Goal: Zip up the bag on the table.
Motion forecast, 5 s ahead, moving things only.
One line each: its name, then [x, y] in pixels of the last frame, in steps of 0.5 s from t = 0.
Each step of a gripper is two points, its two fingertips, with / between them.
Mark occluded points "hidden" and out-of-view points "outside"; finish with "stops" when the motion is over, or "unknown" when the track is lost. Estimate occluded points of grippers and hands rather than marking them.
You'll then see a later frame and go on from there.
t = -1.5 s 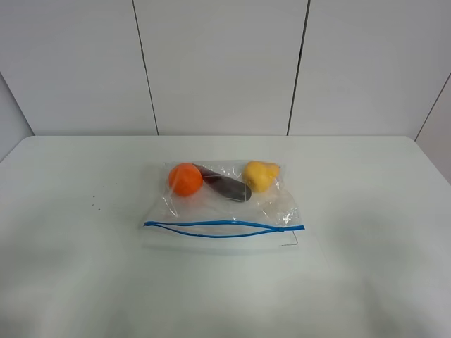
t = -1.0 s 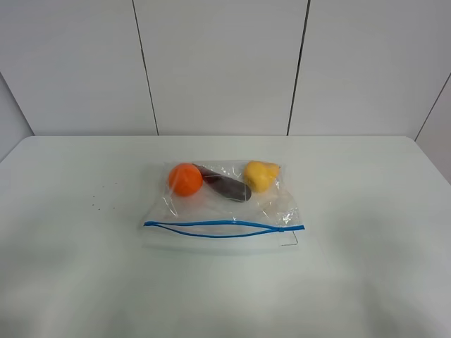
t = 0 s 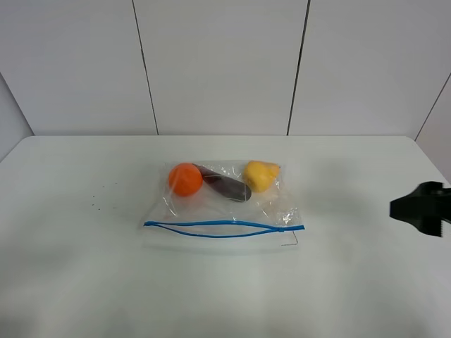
right gripper: [390, 209]/[419, 227] [352, 203]/[374, 220] [314, 196]/[329, 214] [289, 194]/[299, 210] [281, 199]/[289, 212] [273, 204]/[280, 213] [273, 205]/[279, 213] [275, 207]/[279, 213] [276, 209]/[278, 213] stops

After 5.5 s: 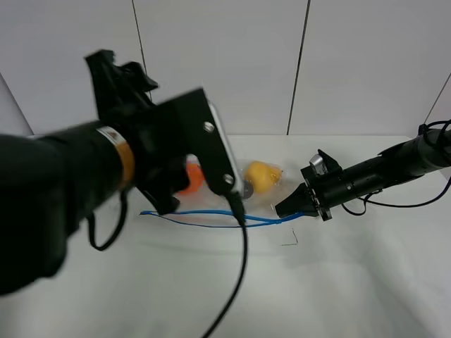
clear zip bag with blue zipper: [223, 194] [224, 192] [226, 184] [229, 177] stops
orange: [186, 177] [187, 176] [192, 170] [198, 167] [202, 166] stops
purple eggplant: [226, 182] [227, 182] [231, 180] [235, 180] [238, 182] stops
yellow pear: [262, 176] [264, 177] [270, 180] [276, 184] [279, 187] stops
left gripper: [99, 52]/[132, 65] [199, 132]/[220, 141] [242, 154]/[259, 162] [261, 159]/[276, 168] [264, 152]/[277, 163] [261, 146]/[274, 163] [260, 142]/[272, 164] [265, 145]/[276, 166] [266, 145]/[269, 154] [267, 146]/[268, 149] [267, 146]/[268, 149]
right gripper: [277, 211]/[278, 213] [275, 207]/[277, 210] [276, 187]/[277, 189] [278, 174]/[279, 177] stops

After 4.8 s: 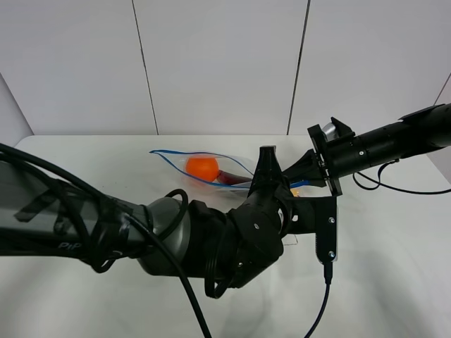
left gripper: [267, 146]/[268, 149] [267, 146]/[268, 149] [267, 146]/[268, 149] [266, 145]/[268, 147] [263, 143]/[265, 145] [238, 131]/[239, 133] [215, 128]/[216, 130] [194, 121]/[195, 123] [174, 113]/[175, 115] [157, 108]/[158, 110] [146, 106]/[147, 108]

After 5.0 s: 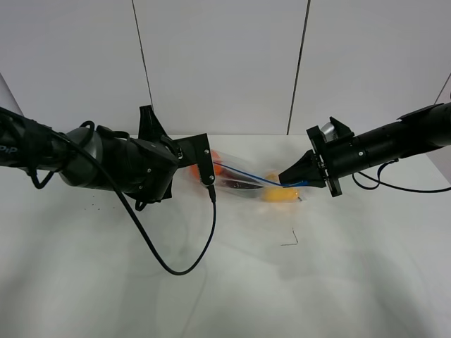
left gripper: [145, 106]/[147, 108] [138, 105]/[139, 107] [137, 105]/[138, 107] [132, 104]/[142, 110] [125, 102]/[140, 111] [114, 99]/[129, 103] [107, 130]/[120, 144] [71, 151]/[77, 171] [46, 154]/[50, 175] [31, 156]/[35, 176] [16, 165]/[21, 182]
right gripper: [280, 178]/[280, 181] [279, 178]/[280, 181] [278, 178]/[278, 181] [279, 181]/[280, 184] [280, 182]/[281, 185] [280, 182]/[281, 185] [281, 183]/[282, 186] [283, 187]/[284, 190] stops

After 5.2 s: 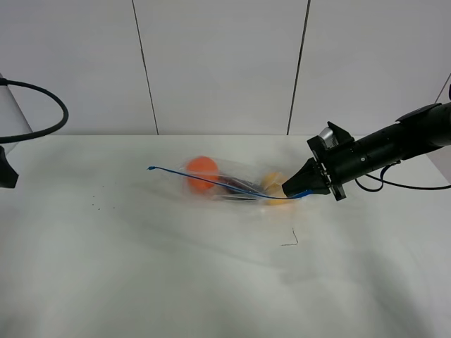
clear zip bag with blue zipper: [229, 183] [229, 183] [229, 183] [229, 183] [229, 183] [229, 183] [229, 183] [229, 183] [230, 187] [232, 194] [232, 200]
right gripper: [283, 189]/[285, 192] [283, 189]/[285, 192] [283, 189]/[285, 192] [283, 189]/[285, 192] [283, 189]/[285, 192] [283, 188]/[284, 191] [283, 188]/[284, 191] [283, 188]/[284, 191] [280, 186]/[289, 197] [276, 182]/[297, 206] [289, 192]/[317, 211]

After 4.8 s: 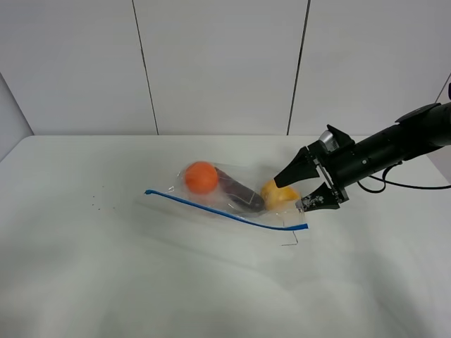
clear zip bag with blue zipper: [232, 195] [232, 207] stops
right gripper: [276, 182]/[297, 207] [309, 205]/[345, 215] [342, 196]/[367, 210] [375, 186]/[388, 205] [408, 177]/[409, 200] [436, 216]/[436, 231] outside outside outside outside outside

